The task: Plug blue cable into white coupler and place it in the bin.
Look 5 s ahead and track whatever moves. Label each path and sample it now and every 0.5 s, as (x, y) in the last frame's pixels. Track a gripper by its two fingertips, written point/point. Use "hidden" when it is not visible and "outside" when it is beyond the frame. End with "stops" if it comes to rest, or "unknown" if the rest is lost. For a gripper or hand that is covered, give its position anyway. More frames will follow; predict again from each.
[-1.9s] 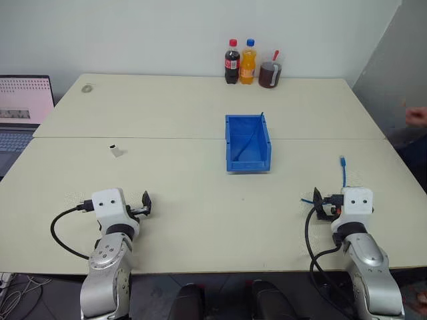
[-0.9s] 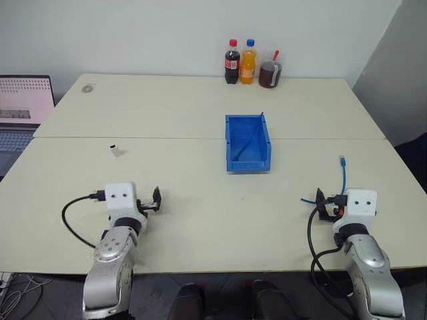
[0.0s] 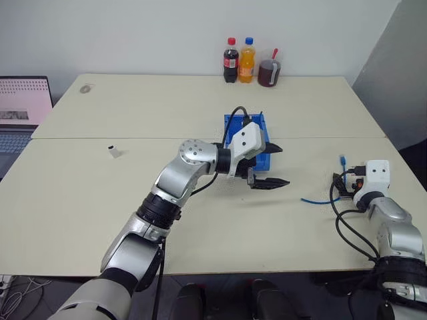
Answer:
blue network cable: (336, 189) (336, 189) (333, 196) (329, 208) (268, 212) (241, 217) (242, 219) (244, 219) (245, 218) (244, 217) (296, 178)
left gripper: (283, 150)/(290, 183) (276, 152)/(283, 182) (255, 156)/(264, 186) (220, 163)/(230, 192) (159, 218)/(184, 236) (145, 234)/(175, 250) (163, 204)/(180, 229) (190, 188)/(194, 215) (200, 191)/(199, 211) (197, 200)/(197, 208) (230, 200)/(230, 203)
right gripper: (334, 173)/(366, 171) (333, 172)/(359, 166) (324, 174)/(338, 170) (305, 181)/(309, 178) (238, 192)/(240, 188) (210, 206)/(212, 197) (231, 212)/(239, 192) (252, 219)/(263, 195) (260, 213)/(275, 193) (259, 209)/(274, 189) (248, 224)/(255, 204)

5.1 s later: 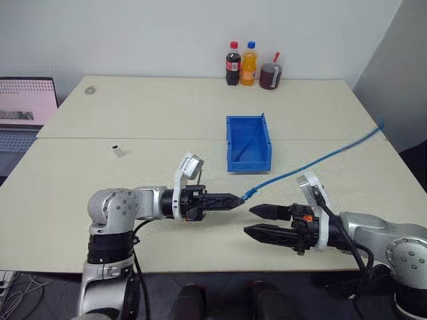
blue network cable: (316, 163) (316, 161) (315, 159) (313, 156) (310, 155) (301, 145) (290, 140) (287, 142) (293, 143) (299, 141) (298, 145)
left gripper: (243, 199)/(243, 202) (246, 212)/(246, 215) (246, 213)/(247, 216) (247, 214)/(248, 217) (244, 211)/(248, 219) (162, 186)/(187, 189) (100, 164)/(136, 163) (96, 155)/(129, 152) (99, 149)/(129, 147) (104, 151)/(125, 149) (109, 145)/(118, 144)
right gripper: (244, 229)/(249, 210) (248, 211)/(252, 201) (248, 207)/(251, 200) (248, 204)/(250, 199) (251, 199)/(252, 195) (246, 189)/(248, 186) (241, 183)/(243, 180) (242, 183)/(244, 179) (247, 181)/(249, 178) (251, 177)/(253, 175) (251, 181)/(253, 179)

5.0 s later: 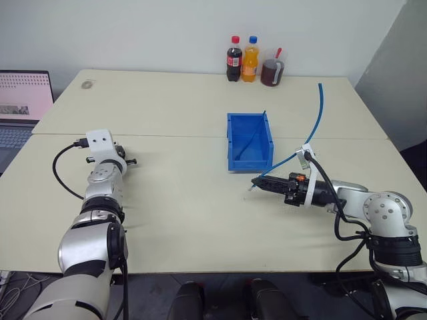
blue network cable: (298, 145) (282, 154) (267, 164) (262, 169) (259, 174) (253, 176) (252, 175) (252, 175) (249, 177) (247, 179) (247, 181)
left gripper: (109, 145)/(118, 144) (165, 171)/(172, 176) (221, 197)/(225, 207) (232, 202)/(235, 214) (230, 203)/(234, 214) (229, 204)/(232, 215) stops
right gripper: (251, 181)/(253, 179) (242, 190)/(244, 186) (233, 198)/(235, 193) (232, 200)/(234, 195) (231, 203)/(233, 198) (226, 205)/(228, 199) (226, 204)/(227, 198) (226, 204)/(228, 198) (225, 205)/(226, 198) stops

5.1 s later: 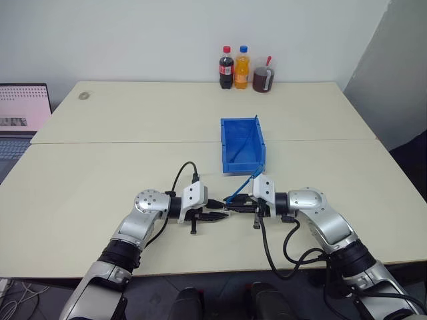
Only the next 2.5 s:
blue network cable: (248, 181) (245, 200) (233, 197) (234, 183) (259, 120) (262, 96)
white coupler: (226, 210) (227, 211) (226, 211) (226, 209) (237, 170) (246, 151)
left gripper: (225, 205)/(229, 215) (226, 205)/(230, 216) (226, 206)/(229, 217) (224, 205)/(228, 221) (214, 174)/(229, 193) (200, 160)/(225, 175)
right gripper: (222, 206)/(223, 199) (224, 209)/(225, 202) (223, 209)/(224, 203) (223, 204)/(225, 198) (237, 161)/(238, 157) (244, 135)/(245, 132)

